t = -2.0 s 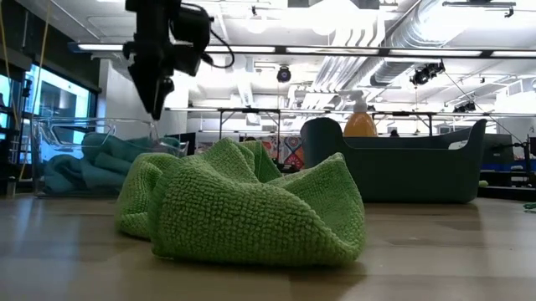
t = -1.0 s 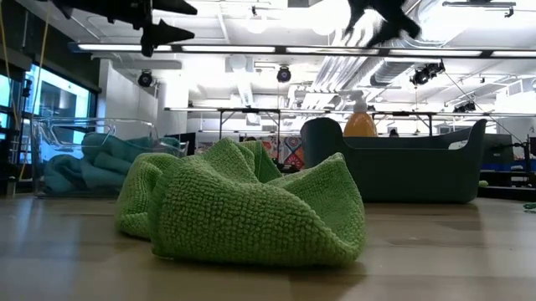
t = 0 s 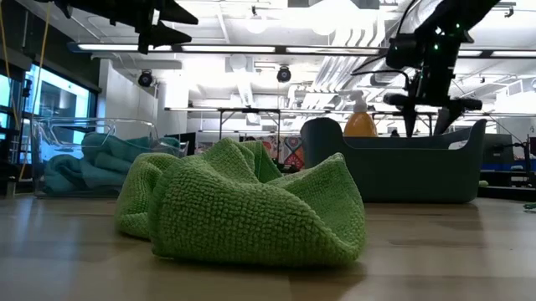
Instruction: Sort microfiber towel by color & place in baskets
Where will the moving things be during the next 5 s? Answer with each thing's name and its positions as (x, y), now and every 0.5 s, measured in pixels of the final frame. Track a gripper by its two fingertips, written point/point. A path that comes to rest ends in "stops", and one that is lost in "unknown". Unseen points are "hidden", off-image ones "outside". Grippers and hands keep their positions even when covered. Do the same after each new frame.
blue microfiber towel: hidden hidden hidden hidden (411, 145) (412, 102) (404, 64) (348, 58) (299, 45) (249, 32) (263, 14)
robot's left gripper: (192, 38)/(198, 23) (192, 39)/(198, 23) (192, 38)/(198, 23) (192, 38)/(198, 23) (192, 38)/(198, 23) (192, 38)/(198, 23) (192, 38)/(198, 23) (192, 38)/(198, 22) (200, 21)/outside outside outside
robot's right gripper: (408, 139)/(431, 141) (411, 162)/(436, 168) (416, 164)/(433, 169) (420, 159)/(421, 159) (411, 108)/(411, 108) (405, 35)/(405, 35) (393, 1)/(393, 1) outside outside outside outside

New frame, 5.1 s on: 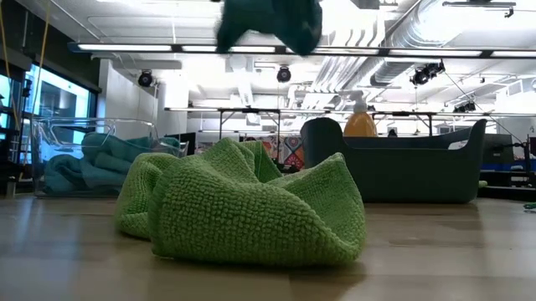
blue microfiber towel: (270, 10) (289, 2) (259, 11) (248, 33) (249, 38) (251, 36) (218, 42) (164, 49) (127, 69) (130, 91) (134, 103)
robot's left gripper: outside outside outside outside outside outside outside (175, 7)/(175, 7) (166, 30)/(166, 30) (161, 88)/(161, 88) (160, 128)/(160, 128)

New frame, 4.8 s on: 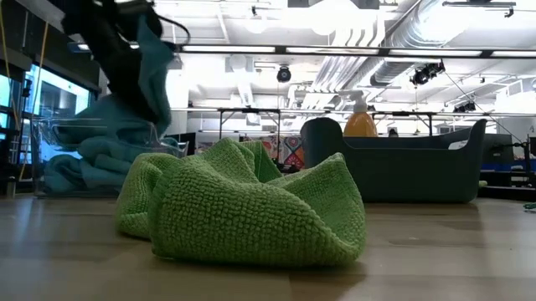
blue microfiber towel: (127, 102) (144, 104) (142, 113) (127, 131) (129, 140) (125, 136) (125, 129) stops
clear plastic bin: (109, 157) (109, 157) (109, 157) (109, 157) (108, 157) (102, 157) stops
robot's left gripper: (156, 123)/(156, 123) (194, 111)/(194, 111) (178, 115)/(178, 115) (145, 153)/(145, 153) (134, 187)/(134, 187) (138, 170)/(138, 169) (136, 134)/(133, 129) (138, 107)/(139, 99) (178, 106)/(176, 98) (196, 129)/(191, 128) (188, 147)/(180, 146)

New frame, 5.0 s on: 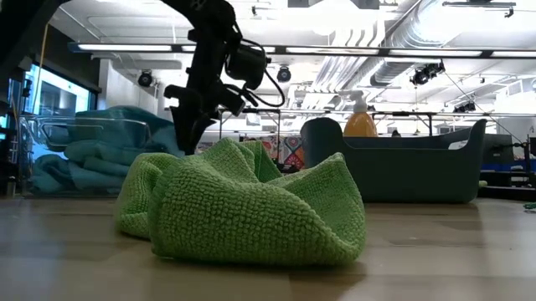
blue microfiber towel: (126, 127) (126, 127) (123, 127) (113, 130) (104, 134) (94, 137) (109, 150) (114, 146) (116, 143) stops
clear plastic bin: (98, 157) (98, 157) (95, 156) (94, 157) (94, 157) (94, 157) (109, 157) (117, 158) stops
robot's left gripper: (188, 147)/(180, 146) (176, 144)/(168, 142) (167, 137)/(167, 137) (159, 83)/(159, 83) (150, 100)/(150, 100) (98, 141)/(98, 141) (117, 176)/(117, 176) (128, 148)/(131, 147) (149, 100)/(153, 94) (203, 7)/outside (224, 50)/(210, 30)
robot's right gripper: outside outside outside outside outside outside outside outside outside outside/(330, 6) outside/(342, 4)

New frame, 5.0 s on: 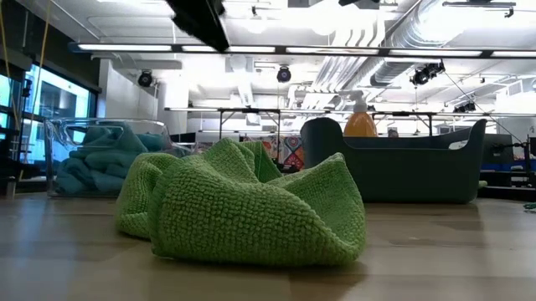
green microfiber towel: (245, 207) (245, 207) (253, 206) (231, 152) (215, 51) (232, 14) (245, 15) (251, 14) (257, 13) (270, 12) (339, 21)
robot's left gripper: (224, 50)/(210, 30) (211, 157)/(198, 156) (205, 218)/(198, 224) (200, 129)/(200, 129) (188, 10)/(188, 10) outside outside outside outside outside (210, 19)/(209, 7)
robot's right gripper: outside/(342, 4) outside/(343, 2) outside/(342, 1) outside/(338, 0) outside outside outside outside/(261, 8) outside/(259, 2) outside (330, 14)/(330, 15)

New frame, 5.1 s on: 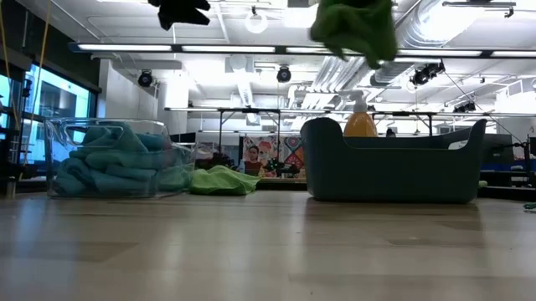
green microfiber towel: (355, 23) (381, 60) (382, 133) (382, 165) hidden hidden hidden (381, 170) stops
robot's left gripper: (208, 22)/(208, 9) (207, 23)/(208, 11) (207, 25)/(208, 14) (207, 26)/(208, 14) (205, 29)/(206, 18) (205, 29)/(206, 17) (205, 28)/(206, 17) (204, 31)/(206, 21) (203, 32)/(207, 19) (205, 27)/(207, 13) outside
robot's right gripper: (346, 16)/(346, 16) (374, 46)/(374, 46) (371, 122)/(371, 122) (377, 168)/(378, 168) (369, 170)/(387, 171) (357, 122)/(381, 131) (341, 56)/(354, 75) outside/(369, 37) outside outside outside

